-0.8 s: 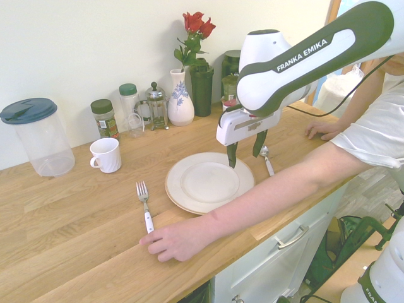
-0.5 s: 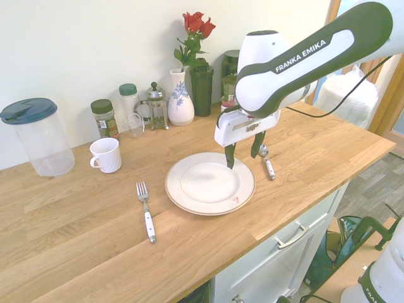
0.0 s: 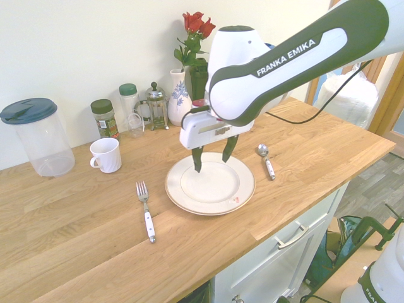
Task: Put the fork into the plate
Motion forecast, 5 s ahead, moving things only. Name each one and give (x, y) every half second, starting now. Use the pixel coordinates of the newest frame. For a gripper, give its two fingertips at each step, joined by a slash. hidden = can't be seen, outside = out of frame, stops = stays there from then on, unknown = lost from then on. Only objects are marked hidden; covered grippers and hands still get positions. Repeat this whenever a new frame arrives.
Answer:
white-handled fork: (146, 211) (146, 211) (146, 211) (146, 211) (146, 211) (147, 211) (148, 210) (156, 205) (177, 191) (198, 176) (211, 170)
robot gripper: (199, 172)/(224, 162) (129, 196)/(164, 186) (128, 213)/(164, 203) (131, 226)/(168, 216) (135, 230)/(168, 222) (141, 235)/(162, 230) (145, 233)/(158, 230) (155, 227)/(163, 225) (177, 212)/(185, 209) (198, 196)/(206, 194) (211, 189)/(220, 187)

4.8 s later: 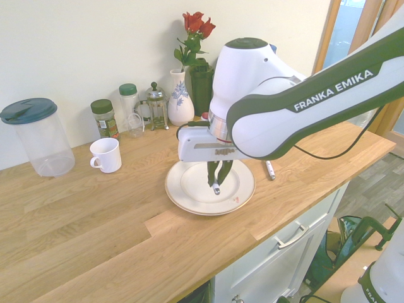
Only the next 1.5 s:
white-handled fork: (211, 168) (212, 174) (213, 180) (213, 184)
robot gripper: (211, 187)/(219, 185) (212, 193)/(220, 191) (213, 199)/(222, 197) (213, 204)/(223, 202)

